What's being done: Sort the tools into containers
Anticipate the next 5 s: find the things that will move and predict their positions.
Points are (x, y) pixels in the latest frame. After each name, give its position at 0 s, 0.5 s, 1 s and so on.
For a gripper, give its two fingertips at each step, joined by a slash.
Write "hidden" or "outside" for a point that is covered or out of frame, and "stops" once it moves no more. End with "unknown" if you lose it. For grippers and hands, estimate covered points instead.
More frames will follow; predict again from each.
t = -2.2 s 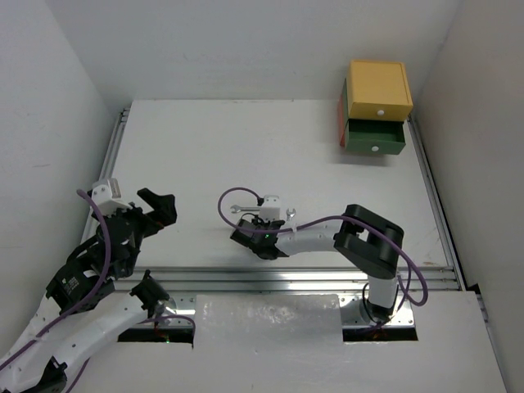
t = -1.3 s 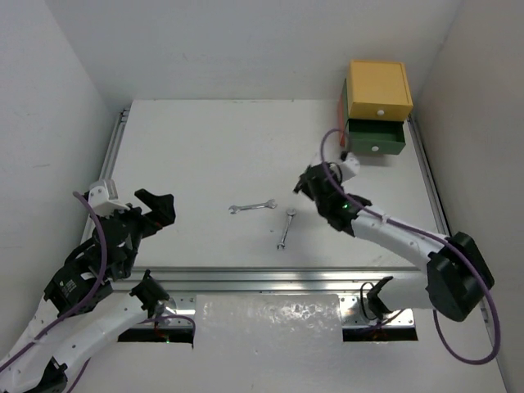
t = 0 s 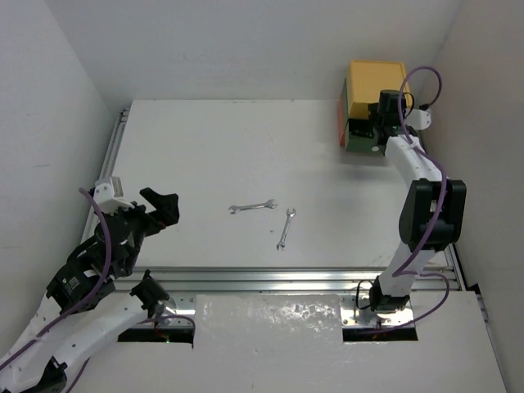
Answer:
green drawer: (374, 136) (374, 136) (374, 136) (374, 132) (373, 126) stops
robot's right gripper: (375, 107)/(377, 122) (374, 149)/(374, 149) (370, 166)/(370, 166) (373, 139)/(373, 139) (370, 127)/(370, 127) (368, 142)/(368, 144) (369, 148)/(371, 158) (369, 138)/(370, 146) (367, 138)/(368, 142) (367, 141)/(367, 142) (366, 157)/(365, 159)

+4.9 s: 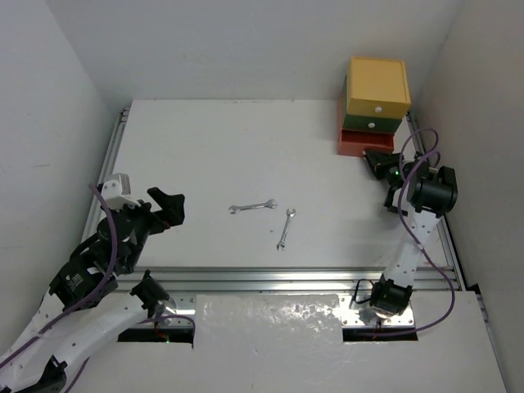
shorter silver wrench: (286, 229) (286, 229) (286, 229) (286, 229) (286, 229) (283, 227) (284, 228) (286, 231) (301, 224) (329, 182) hidden
robot's right gripper: (366, 152)/(366, 154) (365, 150)/(363, 166) (330, 179)/(331, 196) (270, 176)/(294, 186) (274, 222)/(299, 228) (280, 222)/(292, 226) (284, 222)/(287, 223) (287, 223)/(287, 223) (298, 225)/(298, 225) (335, 172)/(335, 172) (369, 144)/(369, 144)

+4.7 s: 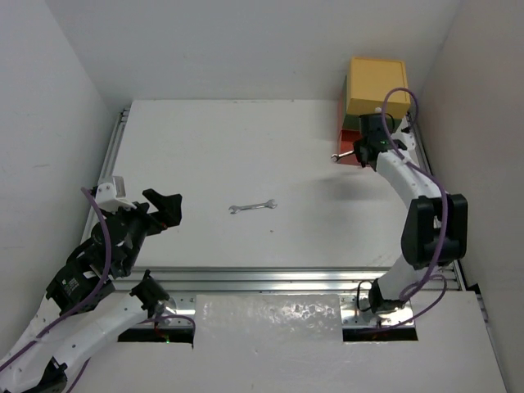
longer silver wrench: (253, 206) (253, 206) (253, 206) (253, 206) (253, 206) (253, 206) (256, 209) (281, 191) (337, 152) (367, 142) (361, 146)
robot's right gripper: (360, 151)/(360, 151) (374, 133)/(374, 137) (339, 109)/(349, 126) (234, 195)/(242, 174) (257, 209)/(261, 192) (252, 211)/(253, 203) (250, 209)/(250, 209) (273, 190)/(273, 190) (352, 144)/(352, 145) (373, 130)/(373, 131) (371, 124)/(371, 136)

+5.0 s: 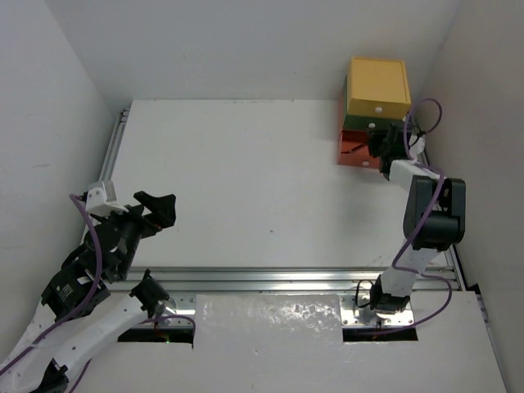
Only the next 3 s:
red drawer: (365, 150) (366, 149) (366, 143) (366, 135) stops
robot's left gripper: (144, 205)/(172, 195) (144, 205)/(172, 195) (146, 205)/(175, 195) (150, 204)/(179, 195) (151, 204)/(180, 195) (139, 205)/(169, 191) (131, 207)/(160, 193)
robot's right gripper: (370, 129)/(370, 138) (365, 175)/(365, 175) (367, 153)/(367, 153) (370, 143)/(370, 143) (351, 160)/(356, 169) (342, 189)/(369, 190) (354, 217)/(384, 213)

